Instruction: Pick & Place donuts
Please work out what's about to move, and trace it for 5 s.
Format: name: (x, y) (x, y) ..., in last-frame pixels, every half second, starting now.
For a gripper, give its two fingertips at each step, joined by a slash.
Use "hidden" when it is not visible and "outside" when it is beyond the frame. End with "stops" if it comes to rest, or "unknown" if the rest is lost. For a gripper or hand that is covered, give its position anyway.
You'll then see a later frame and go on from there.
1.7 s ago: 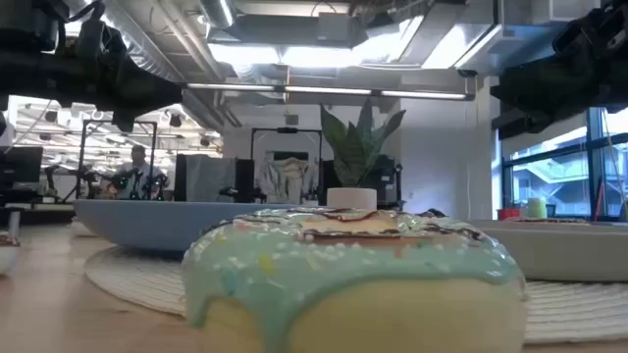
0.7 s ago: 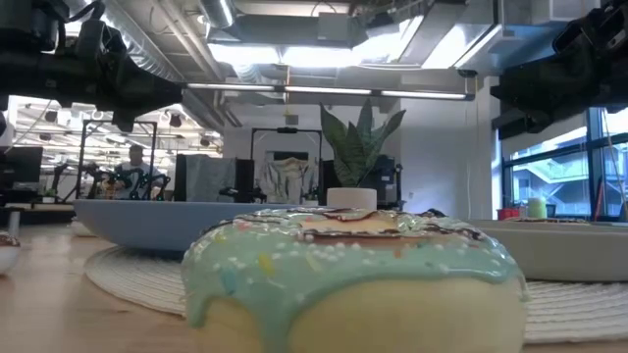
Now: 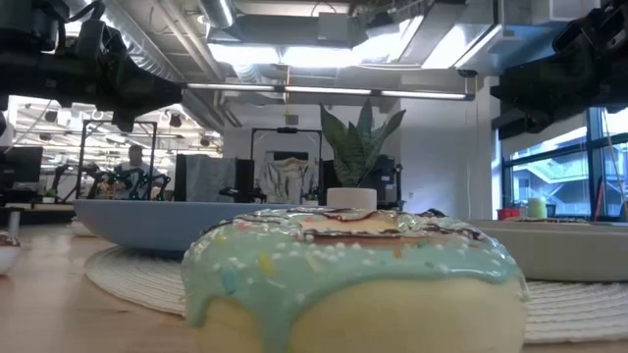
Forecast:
chocolate-drizzled donut: (546, 234) (546, 234) (546, 234) (546, 234) (546, 234) (546, 234) (546, 234) (502, 193) (447, 142) (426, 135) (432, 195)
robot's right gripper: (502, 76)/(489, 92) (502, 72)/(490, 91) (478, 107)/(483, 120) (499, 168)/(515, 179) (539, 211)/(559, 215) (530, 212)/(562, 218) (544, 243)/(578, 244) (546, 236)/(564, 237) (440, 158)/(450, 169) (420, 152)/(429, 162) (426, 210)/(434, 215)

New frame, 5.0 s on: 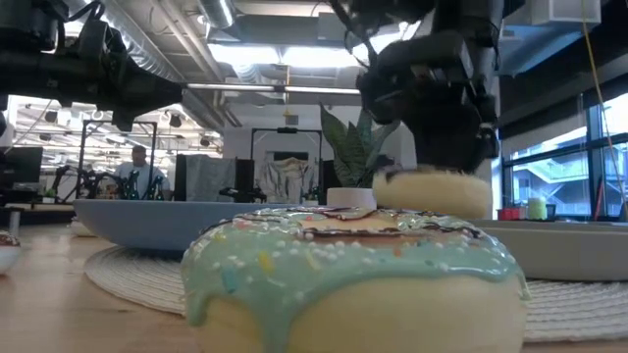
chocolate-drizzled donut: (432, 195) (428, 209) (427, 222) (430, 231) stops
pink frosted donut: hidden hidden hidden hidden hidden hidden hidden hidden hidden (553, 107) (552, 150)
robot's right gripper: (426, 210)/(434, 215) (423, 234)/(431, 237) (419, 230)/(437, 238) (419, 180)/(438, 195) (618, 111)/outside outside outside outside outside (613, 128)/(623, 140) (531, 156)/(539, 164)

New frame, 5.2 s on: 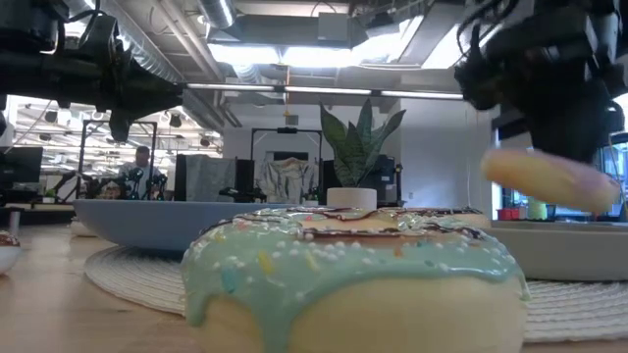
pink frosted donut: (551, 179) (569, 216) (568, 221) (565, 234) stops
robot's left gripper: (183, 103)/(184, 95) (183, 103)/(184, 94) (183, 103)/(184, 94) (184, 97)/(184, 87) (181, 56)/(178, 42) (233, 35)/(233, 24) (271, 99)/(274, 92) (271, 133)/(278, 125) (254, 169)/(266, 162) (234, 217)/(247, 212) (234, 220)/(243, 216)
robot's right gripper: (549, 194)/(557, 199) (578, 231)/(584, 233) (573, 229)/(585, 233) (541, 170)/(555, 175) (501, 106)/(516, 117) (497, 115)/(513, 129) (444, 41)/(445, 72) (474, 1)/(465, 39) (474, 7)/(466, 46) (473, 14)/(465, 51) (473, 16)/(465, 53)

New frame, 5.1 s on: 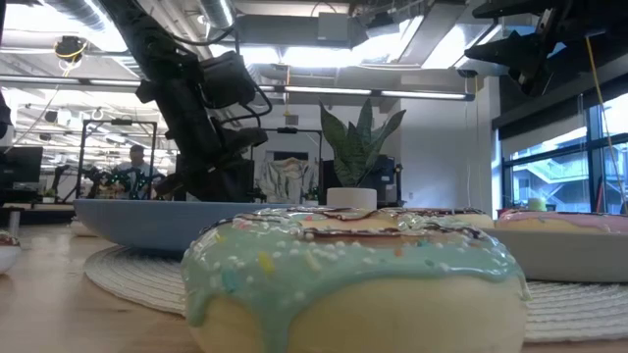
small pale donut: hidden hidden hidden (256, 195) (251, 170) (236, 174) hidden hidden hidden hidden hidden
robot's left gripper: (233, 221)/(241, 217) (232, 221)/(240, 217) (230, 230)/(236, 227) (237, 217)/(238, 216) (263, 156)/(264, 155) (229, 168)/(230, 167) (226, 211)/(227, 210) (223, 225)/(224, 224) (225, 223)/(230, 219) (197, 196)/(204, 191) (160, 141)/(172, 137)
robot's right gripper: (473, 16)/(465, 53) (473, 16)/(465, 53) (473, 16)/(465, 53) (473, 16)/(465, 54) (474, 20)/(466, 57) (473, 23)/(466, 60) (468, 42)/(463, 76) stops

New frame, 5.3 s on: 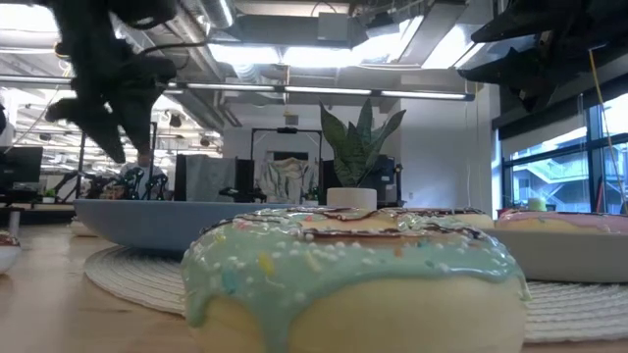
purple frosted donut: (93, 227) (93, 227) (93, 227) (93, 227) (93, 227) (93, 227) (93, 227) (93, 227) (93, 227) (92, 226) (114, 204)
robot's left gripper: (124, 163)/(146, 156) (85, 191)/(111, 180) (74, 200)/(98, 192) (94, 197)/(115, 188) (107, 190)/(122, 185) (109, 217)/(119, 211) (130, 209)/(137, 202) (111, 222)/(123, 211) (84, 232)/(99, 219) (79, 234)/(93, 222) (90, 226)/(95, 221)

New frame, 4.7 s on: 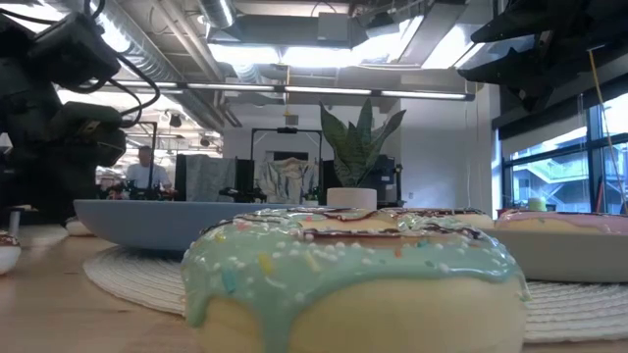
purple frosted donut: (90, 226) (130, 190) (192, 79) (179, 162) (172, 196) hidden hidden hidden hidden hidden hidden
robot's left gripper: (79, 233)/(91, 223) (125, 196)/(127, 194) (189, 86)/(189, 85) (174, 172)/(174, 171) (164, 205)/(165, 203) (172, 205)/(174, 203) (172, 207)/(176, 201) (166, 203)/(171, 195) (183, 149)/(187, 140) (215, 105)/(221, 96) (219, 111)/(225, 103)
robot's right gripper: (472, 41)/(465, 76) (472, 41)/(465, 76) (471, 42)/(465, 77) (471, 42)/(464, 77) (472, 47)/(466, 80) (472, 47)/(466, 81) (472, 47)/(466, 81) (472, 48)/(466, 81) (472, 47)/(465, 80) (431, 62)/(433, 92) (402, 115)/(414, 133)

